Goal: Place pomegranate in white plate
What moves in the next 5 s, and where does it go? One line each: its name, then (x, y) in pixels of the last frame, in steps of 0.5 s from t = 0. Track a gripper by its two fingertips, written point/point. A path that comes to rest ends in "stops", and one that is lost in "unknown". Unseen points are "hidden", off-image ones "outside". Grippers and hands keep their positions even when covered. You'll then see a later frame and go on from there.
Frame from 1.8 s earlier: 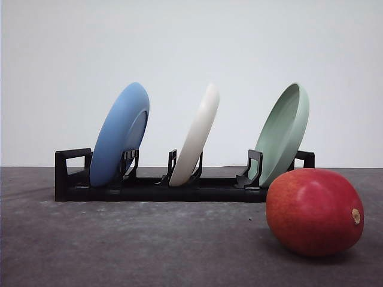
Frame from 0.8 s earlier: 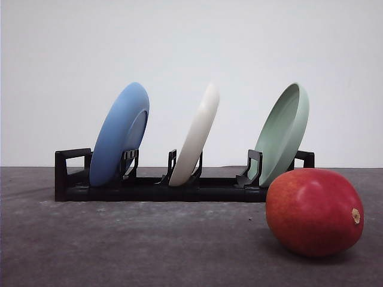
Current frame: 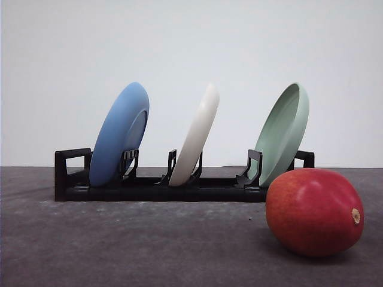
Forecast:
white plate: (195, 135) (195, 135) (195, 135) (195, 135) (195, 135) (195, 135) (194, 135) (193, 133) (192, 124) (190, 95) (199, 31)
robot's left gripper: outside outside (86, 23)/(102, 11) (175, 59)/(195, 52) (206, 107)/(228, 103) (211, 120)/(228, 117) (218, 119)/(221, 119) (219, 120)/(219, 120) (217, 105)/(217, 105) (213, 61)/(213, 61) outside
robot's right gripper: outside outside (380, 17)/outside stops

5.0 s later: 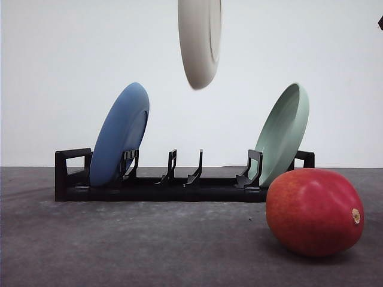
white plate: (200, 27) (157, 63) (117, 97) (145, 164) (161, 216) (147, 230) stops
robot's left gripper: outside outside (135, 87)/(135, 87) (132, 210)/(131, 210) (147, 217)/(138, 252) (158, 136)/(167, 141) (60, 88)/(80, 77) (4, 57)/(30, 47) outside/(25, 48) stops
robot's right gripper: (380, 18)/outside (380, 19)/outside (380, 19)/outside (380, 19)/outside (380, 19)/outside (380, 19)/outside (380, 19)/outside (366, 27)/outside (309, 97)/(345, 117) (284, 173)/(332, 181) (268, 218)/(312, 221)

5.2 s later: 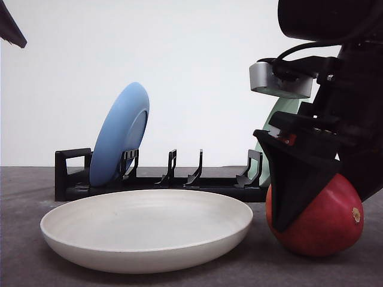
red pomegranate: (314, 212) (277, 164) (205, 167) (166, 189) (160, 199) (160, 202) stops
robot's left gripper: outside/(25, 48) outside/(25, 48) outside/(25, 48) outside/(25, 48) outside/(25, 48) outside/(25, 48) outside/(25, 48) outside/(24, 49) (6, 58)/(10, 57) (2, 64)/(2, 64) outside
robot's right gripper: (275, 230)/(310, 230) (258, 145)/(293, 158) (162, 184)/(200, 196) (121, 198)/(159, 207) (104, 211)/(159, 221) (92, 157)/(141, 172) (167, 118)/(205, 139) (272, 114)/(305, 140) (317, 119)/(323, 124) (321, 124)/(322, 125) (321, 124)/(322, 125)

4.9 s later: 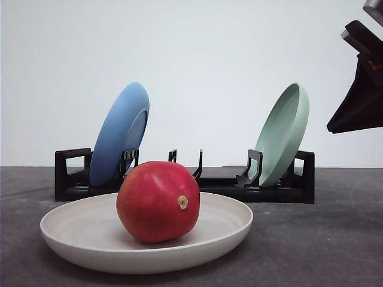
robot's left gripper: (0, 61)/(0, 61) outside outside outside stops
robot's right gripper: (321, 124)/(322, 125) (321, 124)/(322, 125) (321, 124)/(322, 125) (319, 120)/(320, 121) (317, 115)/(318, 115) outside outside outside stops

